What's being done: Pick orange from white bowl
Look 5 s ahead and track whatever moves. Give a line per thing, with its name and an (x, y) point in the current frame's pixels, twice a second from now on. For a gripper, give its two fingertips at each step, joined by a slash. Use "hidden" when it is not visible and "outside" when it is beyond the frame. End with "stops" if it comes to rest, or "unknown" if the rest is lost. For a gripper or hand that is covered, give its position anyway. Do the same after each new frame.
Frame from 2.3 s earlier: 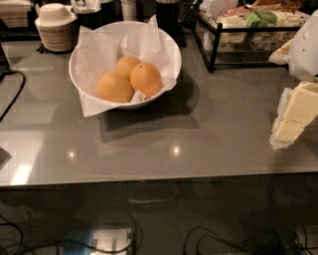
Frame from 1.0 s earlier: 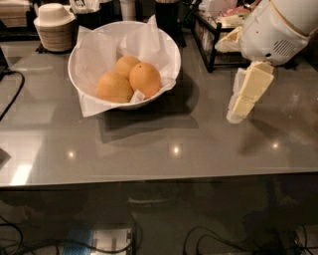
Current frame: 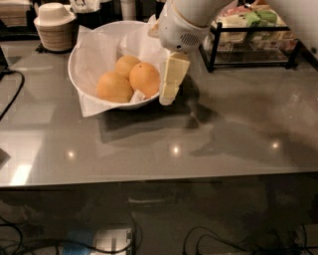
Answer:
white robot gripper with cream fingers: (165, 103)/(149, 33) (150, 98)/(134, 35) (143, 95)/(129, 37) (140, 92)/(127, 42) (140, 90)/(128, 44) (144, 91)/(134, 44) (147, 91)/(137, 45) (149, 91)/(140, 47) (148, 94)/(142, 53) (149, 95)/(146, 59) (148, 96)/(147, 63)

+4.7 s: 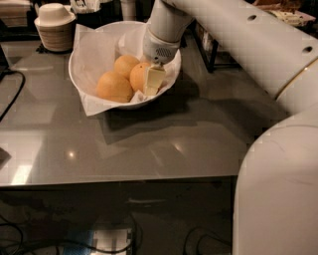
orange with dark stem spot: (145, 79) (144, 79) (145, 80) (144, 80) (143, 81) (143, 81) (143, 81) (143, 75) (147, 69) (144, 64) (129, 70)
white robot gripper with cream fingers: (150, 96)/(147, 61) (148, 96)/(147, 63) (148, 96)/(147, 64) (148, 97)/(147, 65) (147, 97)/(146, 65) (147, 97)/(146, 66) (146, 97)/(146, 66) (146, 95)/(145, 60) (149, 89)/(147, 50) (145, 87)/(141, 45) (128, 97)/(122, 48)

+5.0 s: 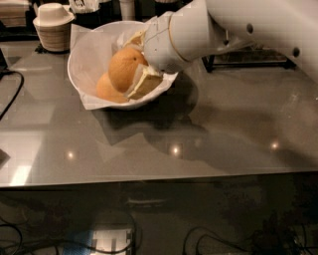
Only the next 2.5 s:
orange with dark stem spot: (129, 70) (122, 75) (137, 70) (131, 73) (120, 74) (111, 74)
white robot gripper with cream fingers: (128, 97)/(122, 48) (118, 105)/(116, 49) (131, 104)/(132, 40) (124, 107)/(126, 42) (114, 110)/(115, 41) (105, 112)/(105, 39)

